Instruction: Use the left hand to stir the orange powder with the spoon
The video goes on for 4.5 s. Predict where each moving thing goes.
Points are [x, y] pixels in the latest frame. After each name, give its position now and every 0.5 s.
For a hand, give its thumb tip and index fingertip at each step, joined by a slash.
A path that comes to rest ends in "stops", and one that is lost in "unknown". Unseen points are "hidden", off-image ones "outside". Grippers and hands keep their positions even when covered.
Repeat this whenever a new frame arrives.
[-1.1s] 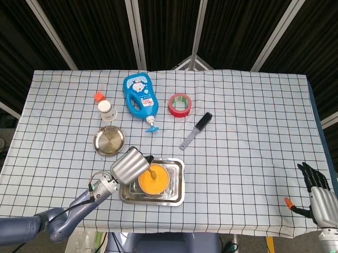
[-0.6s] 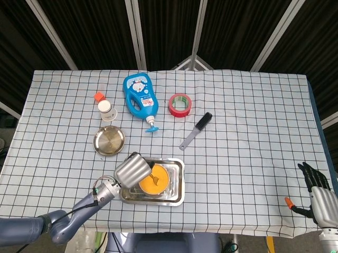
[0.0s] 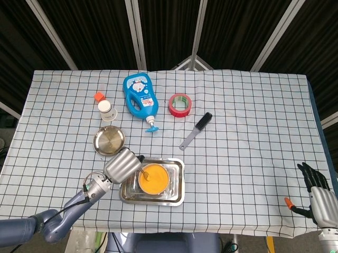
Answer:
metal spoon: [142, 171] [143, 170] [146, 173] [152, 174] [149, 169] [147, 166] [131, 154] [102, 137] [93, 135] [98, 134]
left robot hand: [143, 157]/[136, 160] [146, 156]/[138, 158] [150, 159]/[142, 161] [158, 160]/[149, 162] [153, 157]/[146, 159] [149, 153]/[141, 155] [130, 140]/[123, 144] [96, 123]/[89, 128] [85, 122]/[80, 127] [90, 124]/[85, 129]

